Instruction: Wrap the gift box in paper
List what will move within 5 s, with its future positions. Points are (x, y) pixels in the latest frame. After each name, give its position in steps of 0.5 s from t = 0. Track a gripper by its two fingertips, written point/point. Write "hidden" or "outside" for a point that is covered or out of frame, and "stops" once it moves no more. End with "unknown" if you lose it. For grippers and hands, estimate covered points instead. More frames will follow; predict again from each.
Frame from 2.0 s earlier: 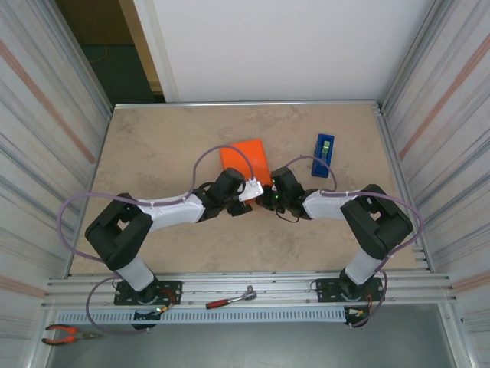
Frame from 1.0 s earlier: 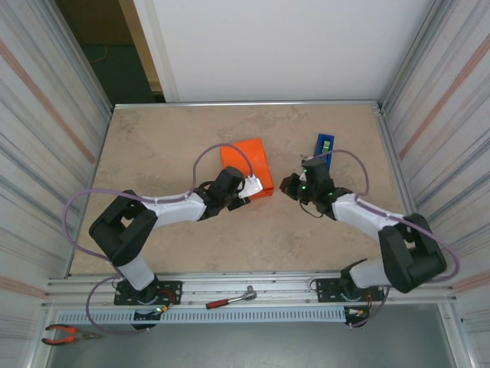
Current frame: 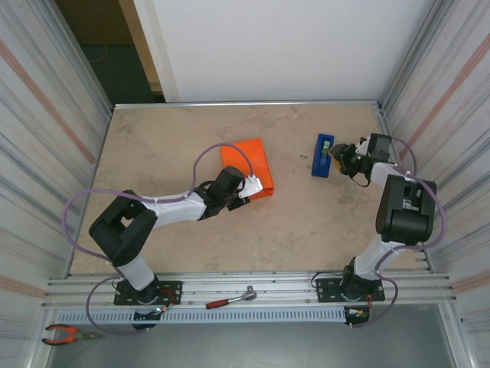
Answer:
small strip of tape: (324, 156) (324, 156) (324, 156) (324, 156) (323, 155) (322, 159) (321, 169) (320, 175) (316, 177) (309, 180) (287, 186)
robot's right gripper: (330, 152)/(333, 159) (323, 151)/(326, 157) (324, 153)/(326, 158) (325, 155)/(326, 158) (325, 155)/(325, 155) (323, 154)/(324, 154) (324, 166)/(324, 167) (322, 171)/(322, 172) (313, 176)/(313, 177) (310, 175)/(311, 176) (285, 186)/(286, 186)

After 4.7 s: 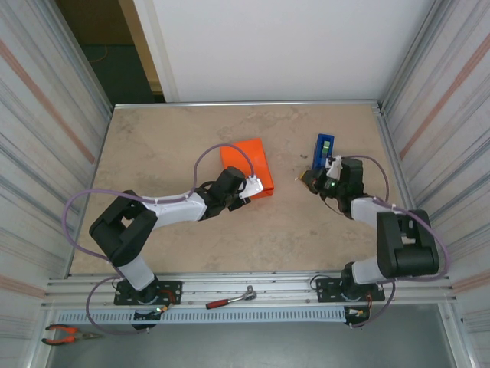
small strip of tape: (297, 179) (278, 192) (264, 198) hidden hidden hidden hidden hidden hidden hidden hidden
robot's right gripper: (299, 175)/(300, 176) (276, 197)/(277, 197) (261, 198)/(261, 198) (257, 195)/(257, 195) (257, 192)/(257, 192) (256, 190)/(256, 190) (255, 187)/(255, 187) (256, 188)/(257, 188) stops

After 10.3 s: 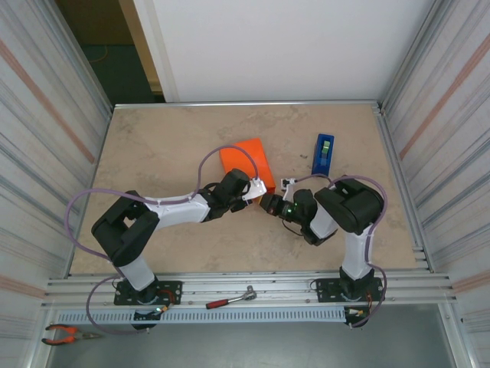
robot's left gripper: (243, 183)/(248, 195) (241, 182)/(246, 194) (240, 181)/(245, 193) (240, 181)/(245, 193) (227, 163)/(237, 174) (221, 159)/(233, 169) (217, 157)/(230, 167) (207, 154)/(225, 163) (199, 146)/(216, 144) (203, 144)/(219, 141) (210, 147)/(226, 144)
robot's right gripper: (258, 197)/(258, 197) (259, 189)/(259, 189) (254, 181)/(254, 181) (251, 182)/(251, 182) (251, 181)/(252, 181) (250, 178)/(250, 178) (249, 182)/(249, 182) (252, 168)/(262, 170) (257, 164)/(264, 166) (247, 181)/(249, 182) (249, 171)/(258, 174)

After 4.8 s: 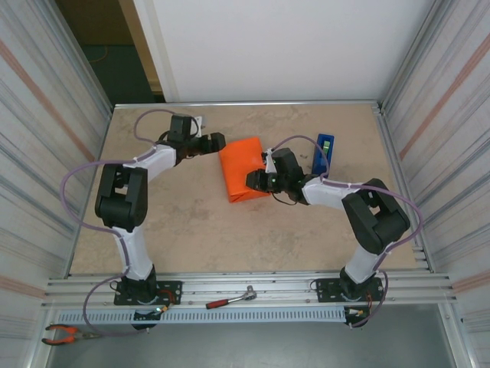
box wrapped in orange paper: (244, 169) (241, 173) (237, 177) (237, 185) (239, 187) (240, 189) (243, 188) (247, 182) (249, 181) (251, 183) (252, 176)
robot's left gripper: (207, 145)/(224, 142) (211, 148)/(227, 145) (222, 154)/(235, 151) (218, 161)/(232, 157) (218, 160)/(233, 157) (229, 165)/(236, 163) (232, 164)/(235, 163) (237, 155)/(237, 155) (240, 148)/(240, 149) (240, 154)/(240, 155) (239, 146)/(240, 146)
robot's right gripper: (246, 180)/(249, 180) (265, 158)/(276, 163) (250, 176)/(259, 180) (262, 172)/(280, 179) (258, 169)/(277, 177) (246, 166)/(265, 174) (248, 166)/(260, 173) (251, 157)/(263, 165) (256, 148)/(269, 154) (256, 163)/(275, 165) (259, 154)/(276, 157)

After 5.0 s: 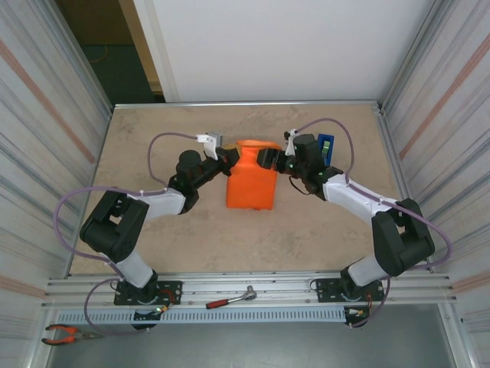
box wrapped in orange paper: (252, 176) (249, 172) (247, 175) (243, 178) stops
robot's left gripper: (239, 146)/(240, 147) (238, 147)/(239, 147) (234, 155)/(238, 158) (202, 147)/(219, 153) (216, 166)/(236, 173) (208, 166)/(230, 171) (211, 161)/(233, 167) (214, 160)/(235, 168) (200, 146)/(222, 152) stops
robot's right gripper: (259, 155)/(276, 157) (255, 153)/(271, 155) (252, 161)/(268, 162) (250, 166)/(266, 166) (250, 171)/(267, 171) (256, 166)/(279, 167) (256, 170)/(278, 171) (253, 165)/(272, 166) (263, 143)/(281, 147) (262, 162)/(265, 162) (264, 157)/(269, 156)

